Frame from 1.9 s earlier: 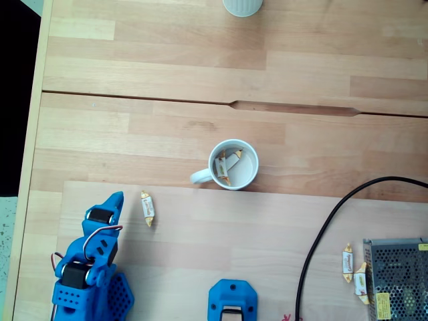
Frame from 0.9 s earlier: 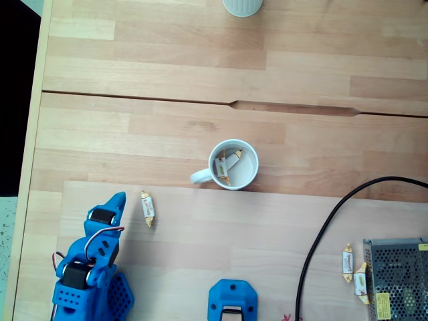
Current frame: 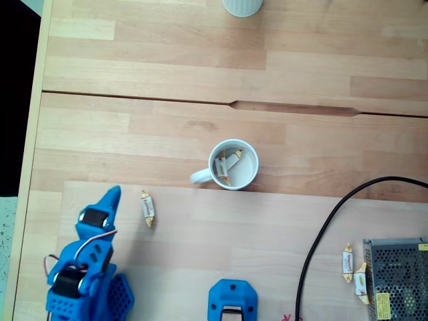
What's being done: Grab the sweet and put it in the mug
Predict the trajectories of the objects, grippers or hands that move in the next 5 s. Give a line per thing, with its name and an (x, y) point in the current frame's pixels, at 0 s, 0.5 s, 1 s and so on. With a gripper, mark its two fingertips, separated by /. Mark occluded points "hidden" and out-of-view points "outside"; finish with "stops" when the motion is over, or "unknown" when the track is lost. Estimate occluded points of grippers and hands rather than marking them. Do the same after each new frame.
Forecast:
gripper: (120, 188)/(120, 187) (125, 190)/(125, 189) (132, 191)/(132, 190) (136, 193)/(136, 192) (136, 193)/(136, 193) (136, 193)/(136, 193) (137, 194)/(137, 193) (137, 194)/(137, 194) (137, 196)/(137, 195) (138, 197)/(138, 196) (137, 214)/(137, 214)

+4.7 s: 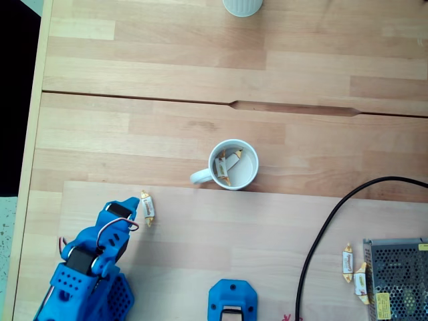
gripper: (138, 204)/(139, 203) (135, 224)/(136, 223) (138, 211)/(138, 210) (144, 205)/(145, 204) (170, 202)/(170, 201) (152, 206)/(153, 206) (139, 205)/(140, 204) (138, 204)/(141, 203) (139, 210)/(149, 206) (147, 215)/(158, 213) (145, 220)/(156, 218)

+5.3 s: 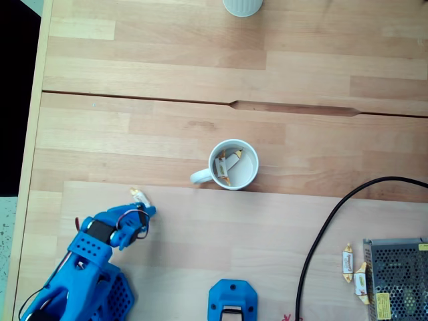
white and gold wrapped sweet: (142, 202) (142, 201) (141, 201) (142, 180) (173, 195) (196, 209) (216, 208) (218, 179) (219, 169) (225, 165) (234, 173)
gripper: (139, 213)/(149, 209) (140, 205)/(150, 201) (139, 205)/(143, 203) (140, 179)/(143, 178) (179, 200)/(183, 201) (192, 209)/(195, 211) (216, 212)/(220, 214) (216, 178)/(220, 179) (215, 174)/(219, 174) (222, 165)/(228, 166) (224, 163)/(230, 165)

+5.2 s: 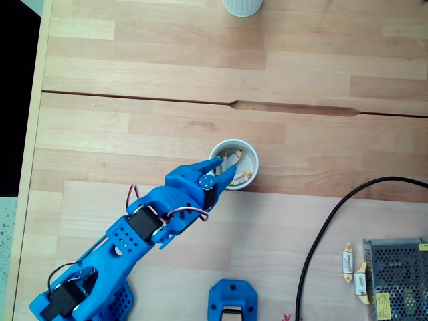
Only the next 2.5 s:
gripper: (224, 161)/(231, 164) (209, 163)/(210, 163) (146, 186)/(147, 186) (118, 187)/(118, 186) stops

